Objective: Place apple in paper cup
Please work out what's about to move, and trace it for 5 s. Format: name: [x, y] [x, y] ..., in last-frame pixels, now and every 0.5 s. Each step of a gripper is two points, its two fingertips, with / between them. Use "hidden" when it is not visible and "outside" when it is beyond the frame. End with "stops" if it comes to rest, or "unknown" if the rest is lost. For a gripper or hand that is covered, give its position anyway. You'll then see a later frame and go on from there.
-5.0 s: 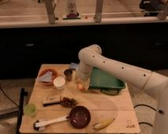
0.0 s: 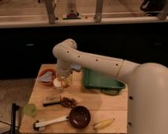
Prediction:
small red-orange apple: [65, 83] [63, 83] [62, 82] [61, 82] [60, 81] [60, 80] [60, 78] [60, 78] [60, 78] [59, 78] [56, 76]
robot's right gripper: [62, 84]/[60, 83] [60, 83]/[58, 83] [59, 83]/[57, 82] [58, 82]/[57, 82] [58, 82]/[56, 81] [57, 80]/[56, 79] [57, 79]/[56, 78] [56, 78]/[55, 78] [57, 79]/[55, 79] [60, 80]/[51, 78] [64, 79]/[46, 76]

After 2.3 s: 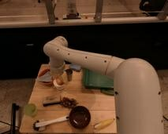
small red-orange apple: [60, 81] [60, 79] [60, 77] [60, 78] [60, 78] [57, 77] [57, 79] [59, 83] stops
robot's right gripper: [57, 81]/[56, 81] [58, 79]/[56, 78] [57, 78]/[55, 77] [57, 79]/[55, 78] [58, 80]/[53, 79] [63, 79]/[47, 77] [64, 79]/[45, 76] stops

